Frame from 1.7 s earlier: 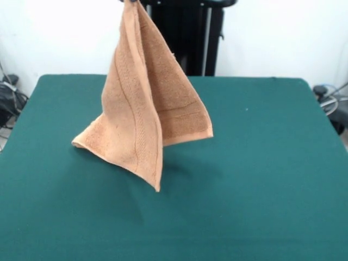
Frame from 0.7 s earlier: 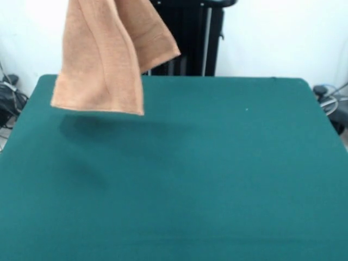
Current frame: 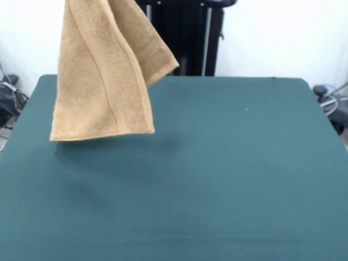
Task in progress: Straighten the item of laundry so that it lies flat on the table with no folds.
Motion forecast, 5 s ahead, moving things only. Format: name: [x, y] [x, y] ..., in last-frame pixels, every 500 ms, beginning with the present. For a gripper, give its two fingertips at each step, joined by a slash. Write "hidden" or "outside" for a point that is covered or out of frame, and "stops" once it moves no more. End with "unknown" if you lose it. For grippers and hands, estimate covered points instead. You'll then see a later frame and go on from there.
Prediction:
orange towel: [104, 67] [111, 98] [123, 110] [128, 112] [130, 112] [143, 116] [163, 123] [208, 129] [207, 129] [244, 79] [226, 7]
gripper: outside outside [111, 16]/[111, 16] [128, 18]/[128, 18] [130, 17]/[130, 17] [153, 18]/[153, 18] [226, 23]/[226, 23] [267, 24]/[267, 24] [265, 22]/[265, 22] outside outside

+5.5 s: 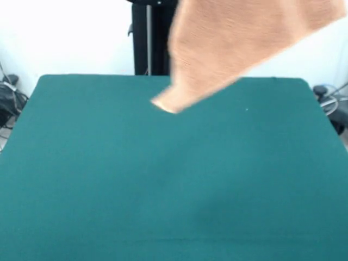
orange towel: [239, 11] [240, 26] [214, 56] [210, 66] [178, 65] [164, 69] [159, 66] [149, 64] [149, 59] [149, 52] [159, 58]

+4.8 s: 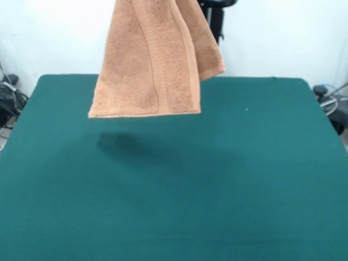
orange towel: [154, 53] [165, 64] [169, 79] [169, 81] [170, 83] [177, 86] [185, 96] [184, 103] [182, 109] stops
gripper: outside outside outside outside outside outside [225, 7]/[225, 7] [242, 40]/[242, 40] [242, 62]/[242, 62] [229, 69]/[229, 69] [223, 67]/[223, 67]

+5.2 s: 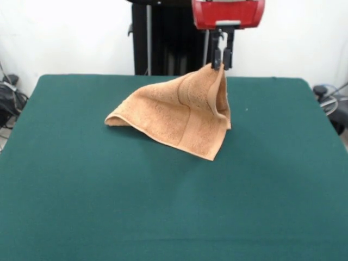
orange towel: [179, 110] [185, 112] [200, 115] [227, 120] [244, 123] [232, 140] [220, 148] [220, 151] [218, 151] [217, 144] [194, 96]
gripper: [224, 68]/[224, 68] [242, 68]/[242, 68] [275, 63]/[275, 63] [306, 46]/[306, 46] [319, 33]/[319, 33] [293, 87]/[293, 87] [274, 133]/[274, 133] [262, 145]/[262, 145] [246, 147]/[246, 147] [217, 105]/[217, 105] outside

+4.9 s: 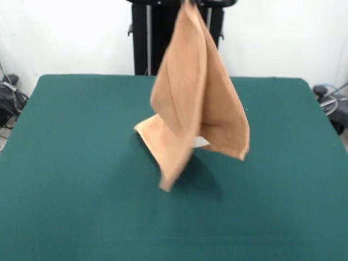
orange towel: [195, 102] [189, 73] [188, 64] [187, 59] [181, 71] [135, 87] [147, 88] [153, 88] [151, 91] stops
gripper: [194, 22]/[194, 22] outside outside outside outside outside outside outside outside outside outside

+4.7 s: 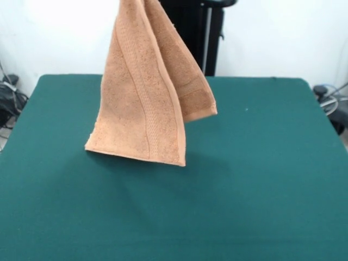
orange towel: [148, 90] [151, 91] [158, 93] [188, 107] [205, 121] [206, 129] [204, 131] [206, 135] [215, 137] [228, 135] [236, 137]
gripper: outside outside outside outside outside [247, 6]/[247, 6] [245, 7]/[245, 7] [246, 16]/[246, 16] [267, 21]/[267, 21] [288, 18]/[288, 18] [300, 30]/[300, 30]

